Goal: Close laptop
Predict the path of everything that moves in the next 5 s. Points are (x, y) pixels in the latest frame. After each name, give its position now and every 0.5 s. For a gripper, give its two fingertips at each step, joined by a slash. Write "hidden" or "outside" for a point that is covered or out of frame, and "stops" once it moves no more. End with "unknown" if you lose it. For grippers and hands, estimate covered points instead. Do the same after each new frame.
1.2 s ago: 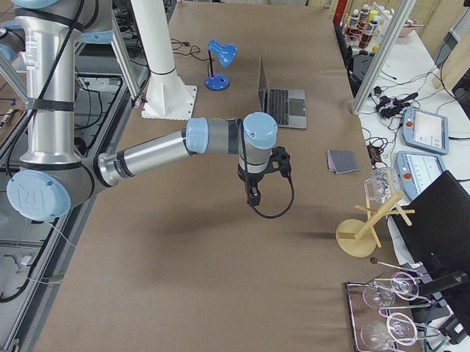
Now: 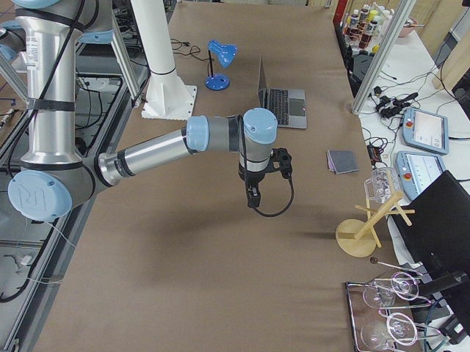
left gripper: (253, 208)/(253, 204) (253, 195)/(253, 191) (252, 182)/(252, 179) (249, 163)/(249, 160) (242, 133)/(242, 130) (236, 104)/(237, 102) (239, 100)/(240, 98) (243, 96)/(244, 94) (251, 94)/(251, 92) (265, 92)/(265, 90) (281, 92)/(281, 90)
right gripper: outside outside outside outside outside (247, 43)/(247, 41) (247, 52)/(247, 49) (248, 58)/(248, 56) (254, 60)/(254, 57) (264, 60)/(264, 58) (275, 63)/(275, 60)

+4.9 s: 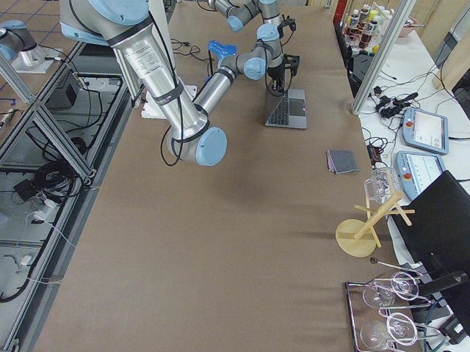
left gripper: (278, 91)/(278, 89) (292, 99)/(292, 97) (297, 111)/(298, 109) (297, 106)/(298, 103) (288, 127)/(288, 124) (271, 173)/(271, 170) (256, 212)/(256, 209) (249, 227)/(249, 224) (244, 236)/(244, 233) (242, 238)/(242, 235) (239, 240)/(239, 237)
right gripper: (273, 61)/(273, 59) (284, 73)/(284, 71) (291, 87)/(291, 85) (293, 65)/(293, 63) outside outside outside outside outside outside outside

